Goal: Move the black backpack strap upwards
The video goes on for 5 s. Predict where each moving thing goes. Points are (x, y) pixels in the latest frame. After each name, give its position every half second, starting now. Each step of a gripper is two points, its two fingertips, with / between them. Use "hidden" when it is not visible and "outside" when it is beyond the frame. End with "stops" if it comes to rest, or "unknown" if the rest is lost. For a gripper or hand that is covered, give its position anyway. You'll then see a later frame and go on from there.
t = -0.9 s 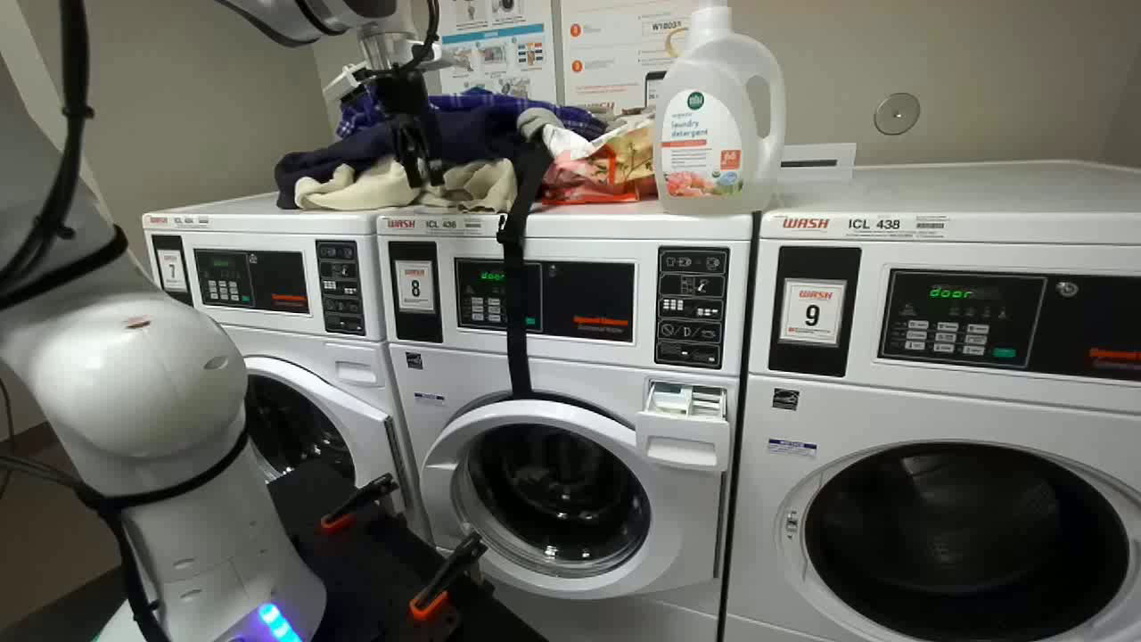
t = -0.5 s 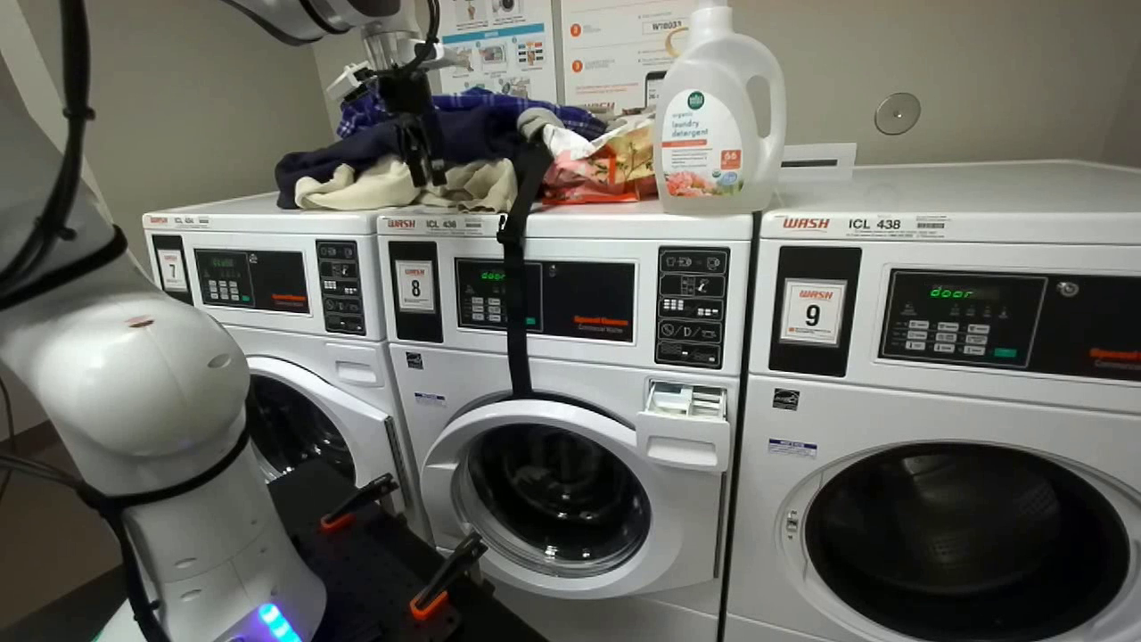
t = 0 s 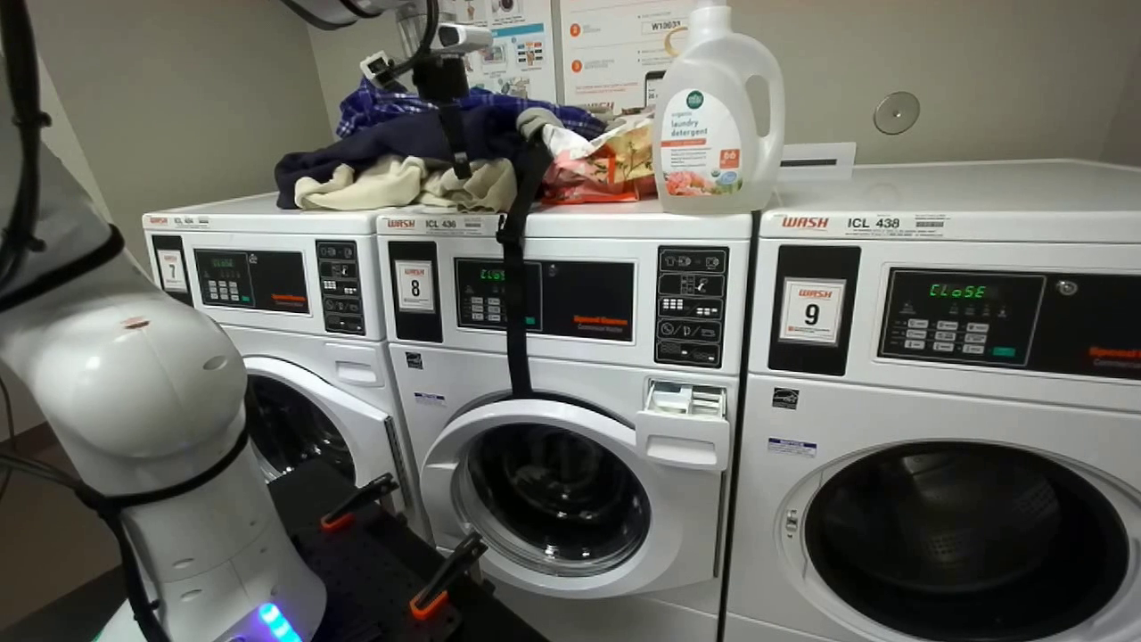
black backpack strap: (517, 266) (517, 266) (517, 266) (517, 266) (518, 265) (521, 264) (525, 263) (520, 227) (506, 184) (508, 170) (524, 177)
gripper: (467, 179)/(462, 175) (465, 209)/(482, 201) (460, 222)/(494, 209) (473, 219)/(514, 200) (501, 219)/(523, 208) (506, 229)/(511, 226) (506, 218)/(511, 216) (512, 144)/(516, 141) (492, 106)/(496, 104) (521, 89)/(525, 88) (592, 61)/(596, 59)

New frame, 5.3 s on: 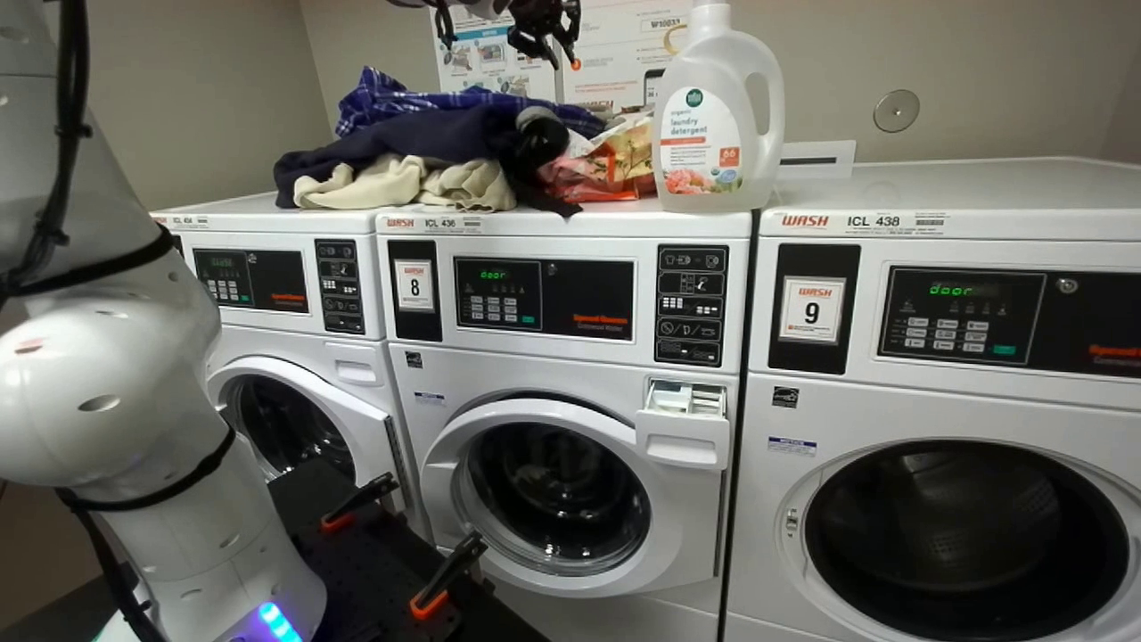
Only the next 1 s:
gripper: (560, 66)/(574, 60) (503, 77)/(537, 55) (463, 98)/(499, 70)

